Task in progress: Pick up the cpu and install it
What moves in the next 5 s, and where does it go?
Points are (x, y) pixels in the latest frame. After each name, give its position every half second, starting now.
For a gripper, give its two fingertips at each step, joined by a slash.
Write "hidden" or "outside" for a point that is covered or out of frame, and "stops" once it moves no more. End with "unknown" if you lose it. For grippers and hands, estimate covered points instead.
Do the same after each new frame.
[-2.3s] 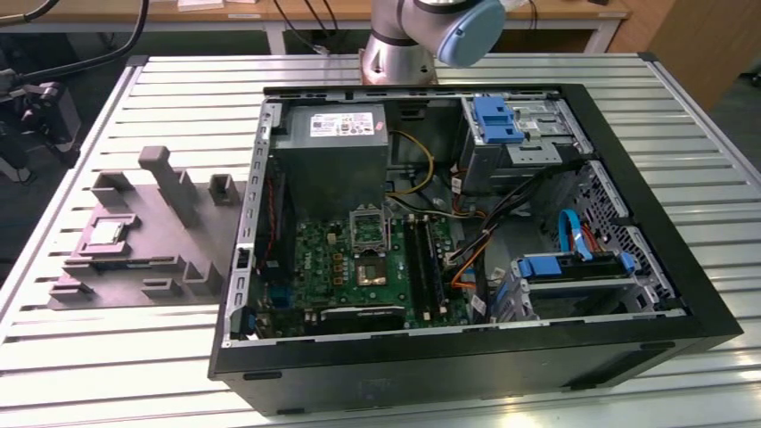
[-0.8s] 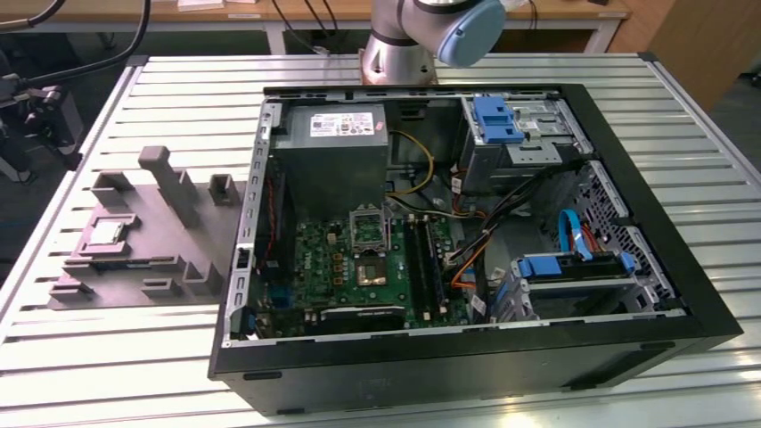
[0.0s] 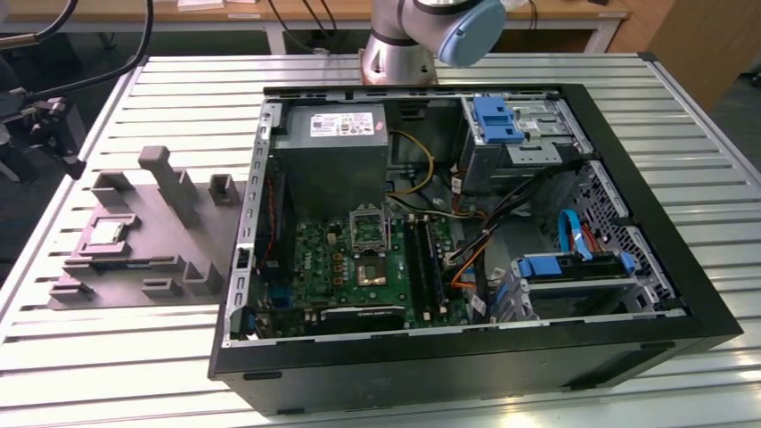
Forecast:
gripper: (82, 185)/(38, 188) (83, 187)/(40, 189) (84, 187)/(40, 190) (85, 190)/(42, 192) (88, 194)/(45, 195) (92, 199)/(50, 201) (94, 203)/(53, 205) (95, 203)/(53, 205) (95, 203)/(53, 205) (98, 204)/(56, 206) (102, 208)/(62, 209)

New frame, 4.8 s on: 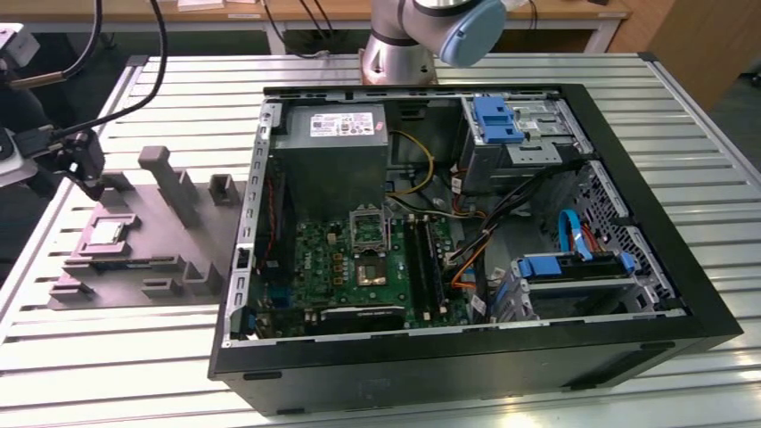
gripper: (101, 206)/(60, 208) (105, 211)/(64, 212) (108, 215)/(68, 216) (108, 215)/(68, 217) (109, 216)/(69, 217) (109, 217)/(70, 218) (110, 220)/(71, 221) (112, 224)/(73, 225) (116, 228)/(78, 229) (119, 231)/(81, 233) (120, 233)/(82, 234)

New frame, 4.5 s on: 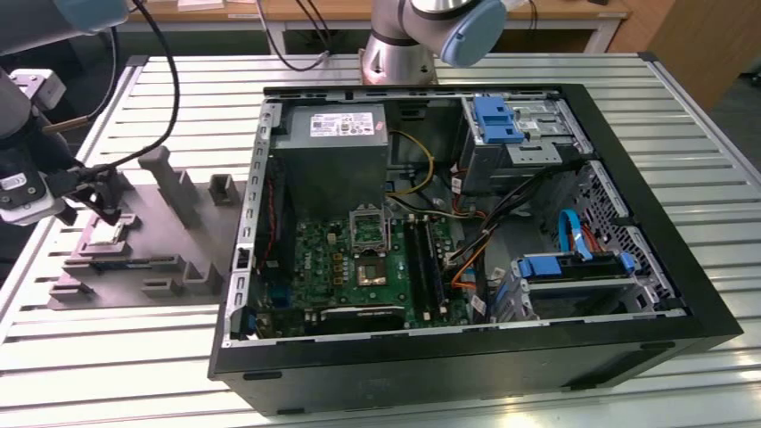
gripper: (119, 231)/(81, 233) (120, 233)/(82, 234) (121, 235)/(84, 236) (122, 237)/(85, 238) (124, 239)/(87, 240) (125, 240)/(88, 241) (126, 241)/(89, 242) (127, 242)/(91, 243) stops

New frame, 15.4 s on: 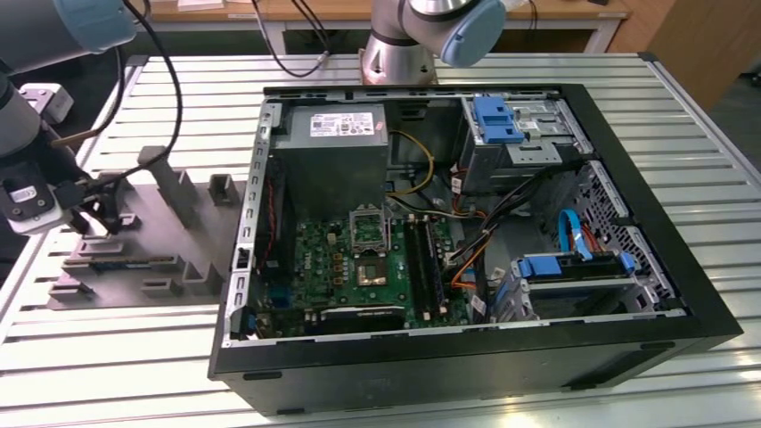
silver square CPU chip: (96, 226) (94, 223) (92, 221) (92, 220) (90, 219) (89, 218) stops
gripper: (120, 240)/(93, 241) (117, 237)/(89, 238) (116, 235)/(88, 236) (115, 234)/(87, 235) (115, 234)/(86, 235) (111, 230)/(83, 231) stops

